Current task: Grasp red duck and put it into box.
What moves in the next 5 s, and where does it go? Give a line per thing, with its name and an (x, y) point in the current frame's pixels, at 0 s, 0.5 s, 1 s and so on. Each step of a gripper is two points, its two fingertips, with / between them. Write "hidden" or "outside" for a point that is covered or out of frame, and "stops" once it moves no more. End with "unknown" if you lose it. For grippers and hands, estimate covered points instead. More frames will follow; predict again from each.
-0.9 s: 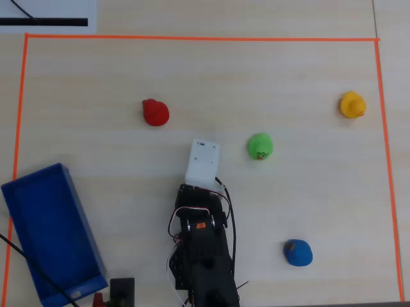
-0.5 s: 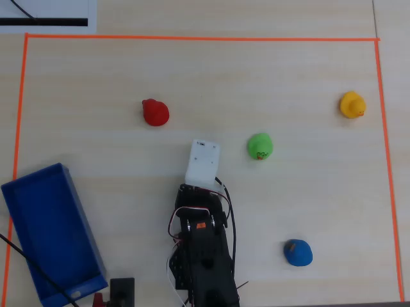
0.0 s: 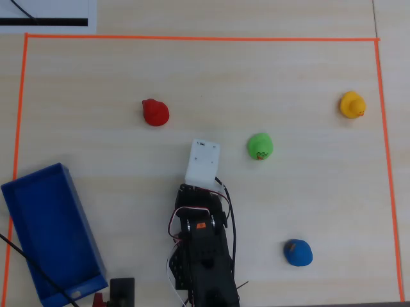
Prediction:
red duck: (156, 113) (156, 113) (156, 113) (156, 113) (156, 113) hidden hidden hidden hidden hidden (52, 214)
gripper: (193, 189)/(191, 188) (193, 189)/(191, 188) (193, 189)/(192, 188) (193, 158)/(169, 151) (169, 108)/(140, 96) (161, 111)/(133, 101) (164, 110)/(160, 108) (156, 121)/(151, 118) (69, 189)/(64, 188) (50, 191)/(45, 190) (50, 220)/(45, 220)

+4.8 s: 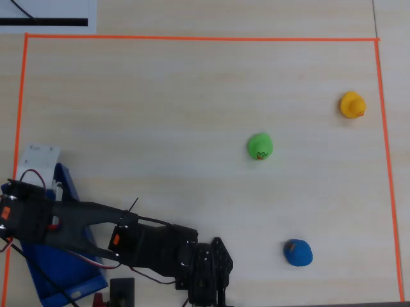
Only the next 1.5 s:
red duck: (50, 216) (54, 210) (58, 204) (61, 200)
gripper: (46, 211)/(41, 210) (55, 220)/(31, 221) (152, 142)/(152, 142) (203, 181)/(203, 181)

